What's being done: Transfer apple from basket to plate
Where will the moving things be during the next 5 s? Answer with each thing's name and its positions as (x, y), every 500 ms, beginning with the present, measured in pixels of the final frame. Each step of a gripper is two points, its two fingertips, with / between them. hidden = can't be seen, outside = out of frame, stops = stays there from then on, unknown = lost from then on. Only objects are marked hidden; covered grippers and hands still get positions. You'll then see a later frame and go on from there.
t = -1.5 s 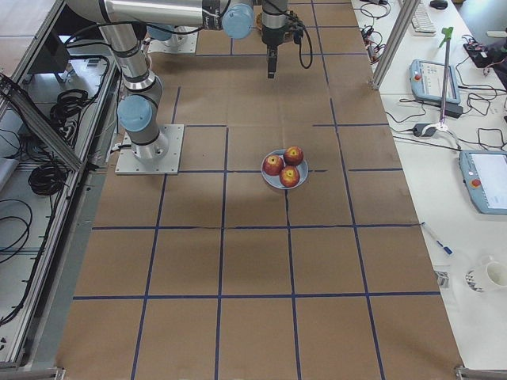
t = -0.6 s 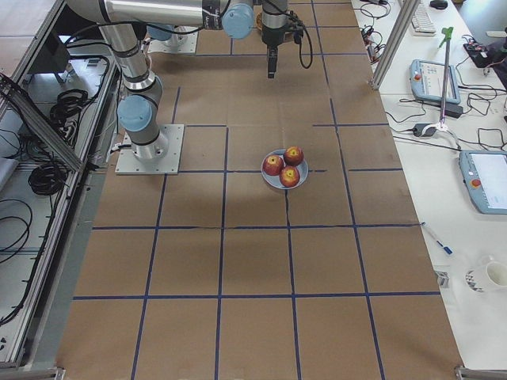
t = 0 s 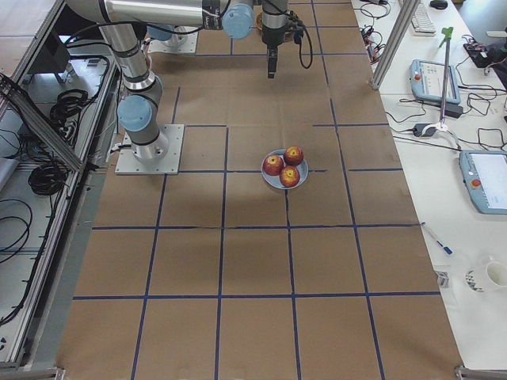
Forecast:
robot's left gripper: outside outside/(257, 1) outside/(264, 7) (273, 7)/(269, 15) (279, 12)/(273, 20) (281, 15)/(275, 23) (280, 19)/(274, 27) (279, 23)/(272, 30) (281, 21)/(277, 26) (286, 30)/(283, 36) (287, 57)/(284, 63)

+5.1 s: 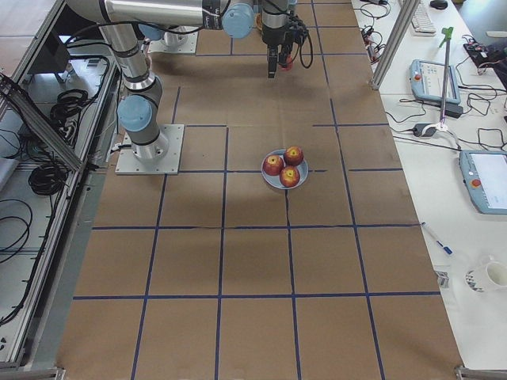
red-yellow apple: (286, 63) (285, 68) (284, 74) (284, 80) stops
robot's left gripper: (287, 63)/(284, 69) (286, 75)/(283, 81) (286, 77)/(282, 85) (287, 74)/(282, 84) (290, 52)/(283, 62) (281, 11)/(275, 21) outside outside stops
robot's right gripper: (271, 62)/(271, 77) (271, 62)/(271, 78) (271, 62)/(271, 78) (271, 62)/(271, 78) (271, 62)/(271, 77) (272, 61)/(271, 77) (277, 54)/(276, 69) (282, 43)/(281, 57) (286, 47)/(285, 61) (288, 62)/(287, 74) (287, 74)/(287, 87)

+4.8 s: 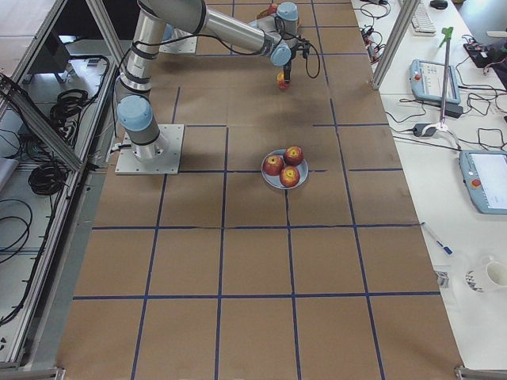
red-yellow apple: (284, 80) (284, 80) (284, 79) (286, 92) (288, 108) (290, 124) (288, 140) (288, 152) (287, 155) stops
robot's right gripper: (288, 71)/(287, 84) (286, 77)/(285, 90) (285, 79)/(284, 88) (290, 71)/(290, 79) (294, 92)/(296, 101) (287, 127)/(289, 138) (285, 143)/(287, 154) (287, 152)/(289, 163) (287, 154)/(290, 166) (290, 140)/(294, 159) (284, 100)/(287, 118)

